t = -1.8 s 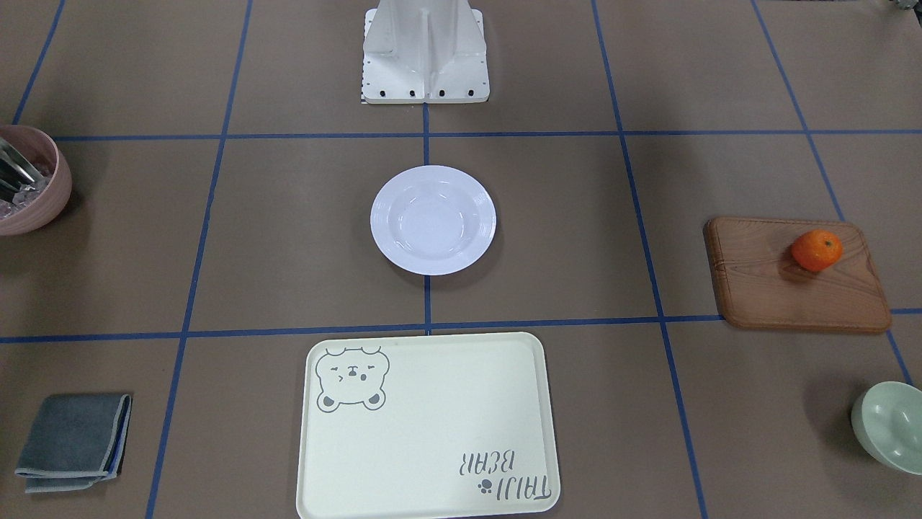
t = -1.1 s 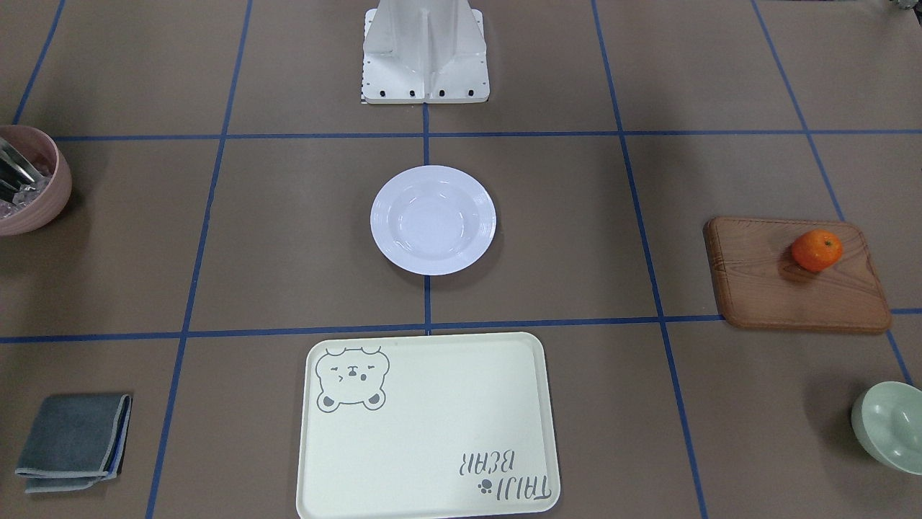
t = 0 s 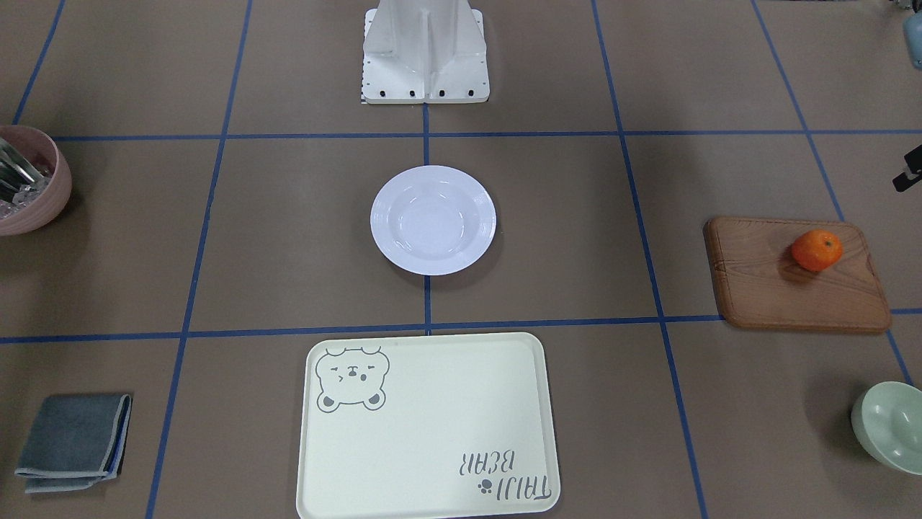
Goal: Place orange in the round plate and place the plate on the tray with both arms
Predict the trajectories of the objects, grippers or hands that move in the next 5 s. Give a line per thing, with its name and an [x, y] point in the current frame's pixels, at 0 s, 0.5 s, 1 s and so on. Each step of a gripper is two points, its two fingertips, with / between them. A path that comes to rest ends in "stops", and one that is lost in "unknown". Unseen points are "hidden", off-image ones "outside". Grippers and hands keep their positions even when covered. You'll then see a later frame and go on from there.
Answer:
orange: [815, 249] [815, 249] [815, 249] [815, 250] [815, 250] [815, 250] [804, 252] [767, 255] [726, 257] [600, 236] [475, 215]
robot's left gripper: outside/[898, 187] [884, 216]/[834, 218] [860, 242]/[812, 241] [855, 249]/[809, 250] [843, 249]/[797, 249] [841, 249]/[795, 249] [834, 248]/[790, 248] [820, 254]/[785, 254] [738, 253]/[702, 257] [566, 222]/[530, 229] [475, 208]/[438, 214]

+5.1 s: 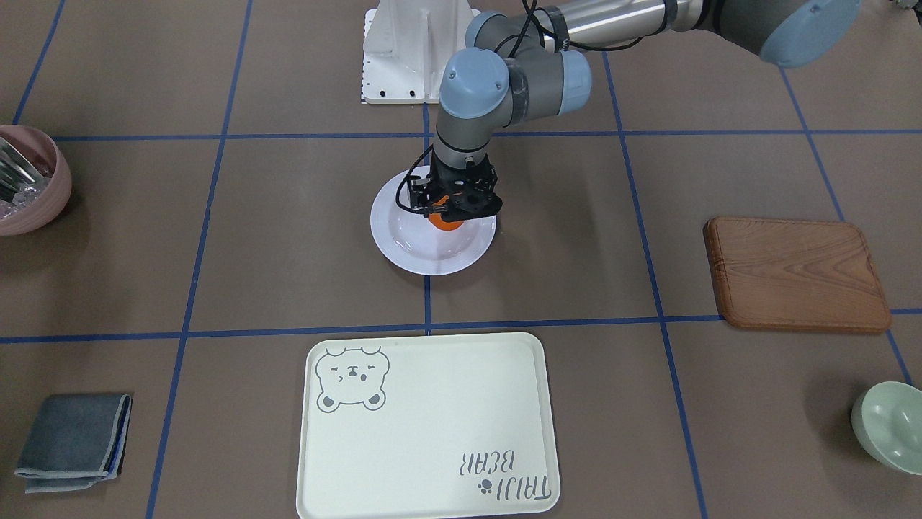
robot's left gripper: [466, 206]/[430, 211] [456, 206]/[420, 210] [454, 207]/[417, 212] [453, 208]/[417, 213] [458, 207]/[412, 213] [472, 204]/[424, 209] [527, 209]/[478, 213] [592, 219]/[542, 222] [616, 224]/[566, 226] stops
robot's right gripper: outside outside outside outside outside [30, 235]/outside [156, 237]/[105, 245] [296, 213]/[255, 218] [358, 202]/[332, 209] [374, 198]/[356, 207] [385, 198]/[366, 206]

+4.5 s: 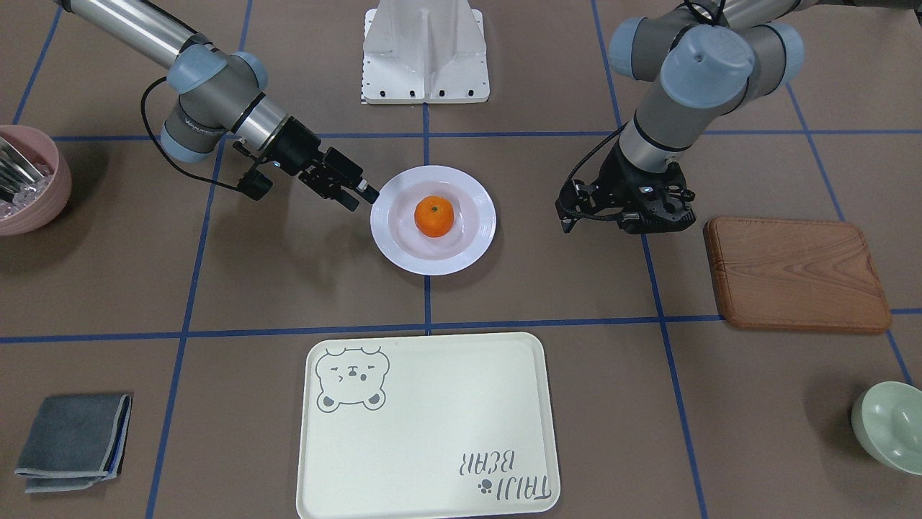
orange: [434, 216] [435, 216] [436, 216] [441, 218] [448, 222] [459, 232] [470, 242] [468, 247] [458, 302] [446, 361] [435, 421]
white round plate: [432, 219] [433, 220] [435, 220] [440, 221] [446, 222] [454, 223] [461, 224] [461, 229] [452, 282] [443, 341] [433, 399]
robot's left gripper: [618, 224]/[568, 227] [618, 224]/[568, 227] [620, 224]/[570, 227] [621, 223]/[571, 226] [621, 222]/[570, 225] [621, 221]/[570, 224] [620, 221]/[570, 224] [622, 220]/[572, 223] [627, 217]/[577, 221] [648, 205]/[598, 209] [651, 200]/[601, 203]
robot's right gripper: [375, 199]/[357, 207] [386, 198]/[367, 206] [398, 201]/[379, 209] [414, 206]/[394, 213] [419, 207]/[402, 213] [418, 209]/[414, 211] [421, 204]/[419, 205] [408, 221]/[407, 222] [390, 307]/[390, 307] [402, 362]/[401, 361] [409, 369]/[402, 360]

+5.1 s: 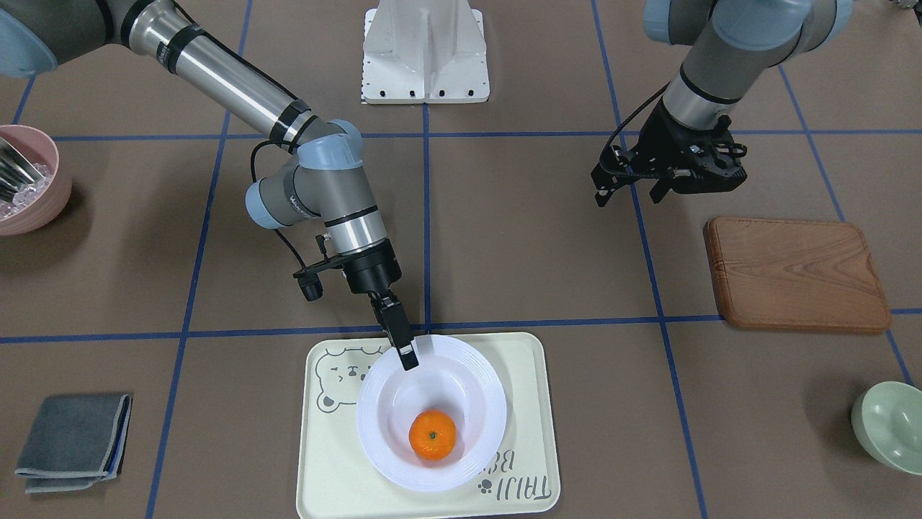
robot's left gripper: [652, 199]/[601, 202] [651, 200]/[600, 202] [654, 203]/[604, 206] [683, 208]/[631, 209] [745, 213]/[689, 211] [844, 210]/[784, 204] [921, 199]/[856, 192] outside/[892, 174] outside/[883, 159] stops
robot's right gripper: [411, 365]/[402, 353] [406, 318]/[396, 307] [366, 291]/[353, 282] [260, 298]/[242, 288] [79, 290]/[50, 288] outside outside outside outside outside outside

